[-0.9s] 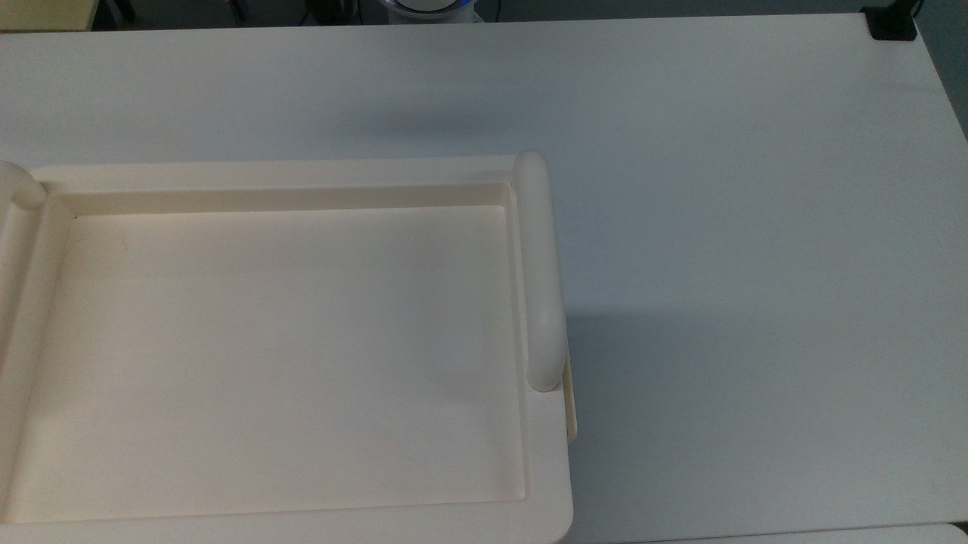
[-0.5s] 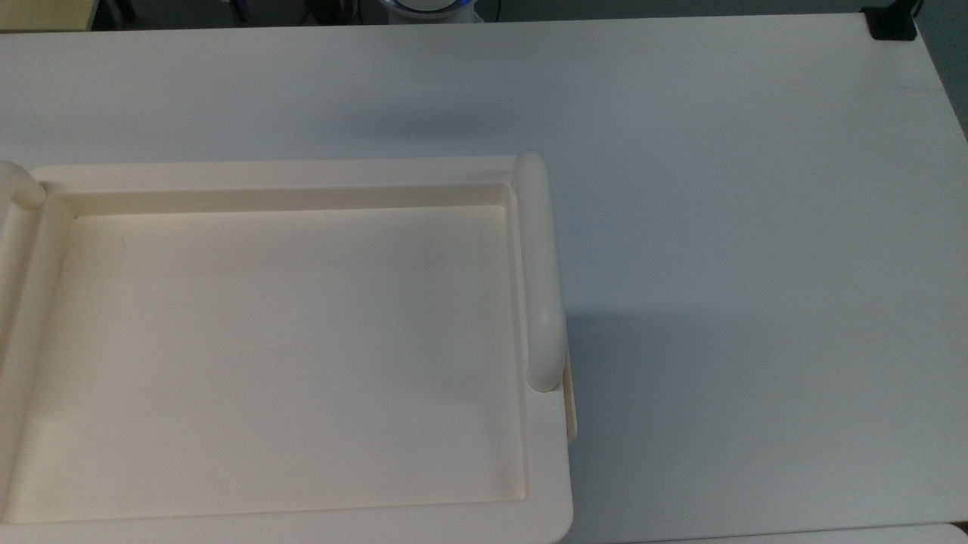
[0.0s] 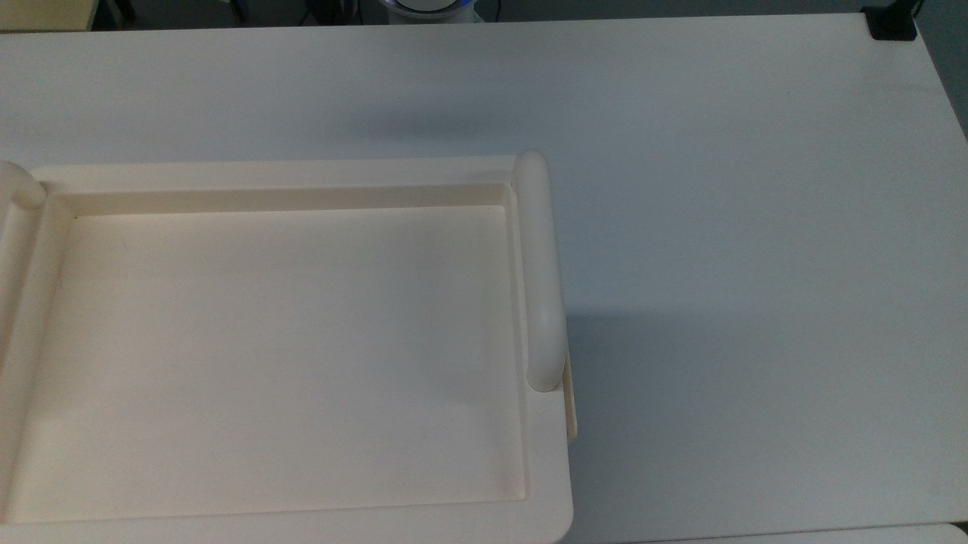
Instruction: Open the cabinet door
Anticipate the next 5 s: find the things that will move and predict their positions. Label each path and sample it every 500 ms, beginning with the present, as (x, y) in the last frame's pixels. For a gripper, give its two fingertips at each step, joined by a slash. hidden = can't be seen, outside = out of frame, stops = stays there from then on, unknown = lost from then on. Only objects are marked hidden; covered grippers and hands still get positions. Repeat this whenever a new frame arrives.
gripper: (256, 25)/(341, 17) (256, 25)/(341, 17) (247, 36)/(335, 27) (266, 58)/(361, 44) (324, 87)/(403, 72) (379, 147)/(449, 132) (407, 181)/(468, 168) (418, 194)/(473, 183) (424, 217)/(478, 207) (438, 225)/(491, 214) (441, 230)/(491, 221)

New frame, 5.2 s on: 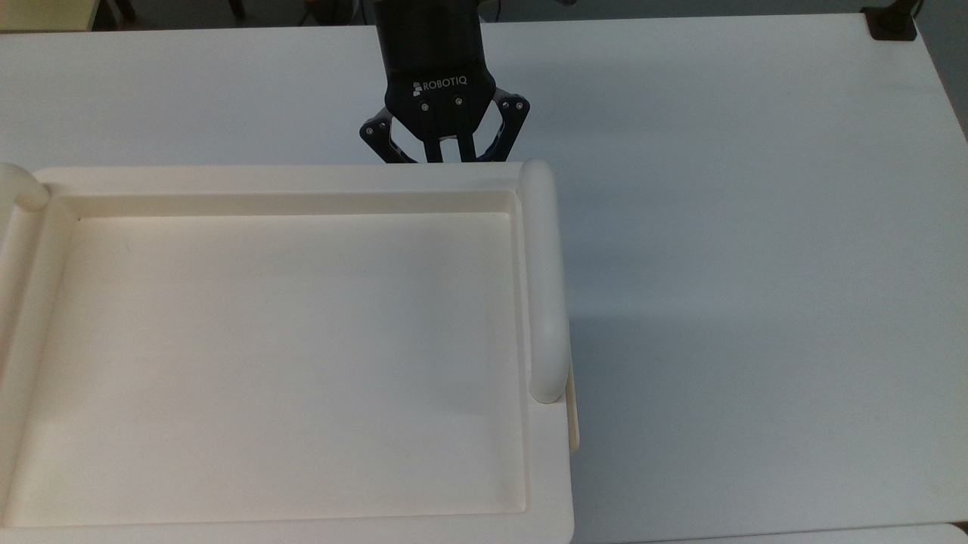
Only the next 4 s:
cream cabinet door: hidden hidden hidden (318, 215) (285, 167) (229, 136) (183, 127) (154, 129) (147, 130)
gripper: (458, 229)/(476, 226) (460, 229)/(476, 226) (457, 205)/(473, 202) (445, 165)/(460, 162) (356, 85)/(388, 78) (202, 40)/(277, 25) outside outside outside

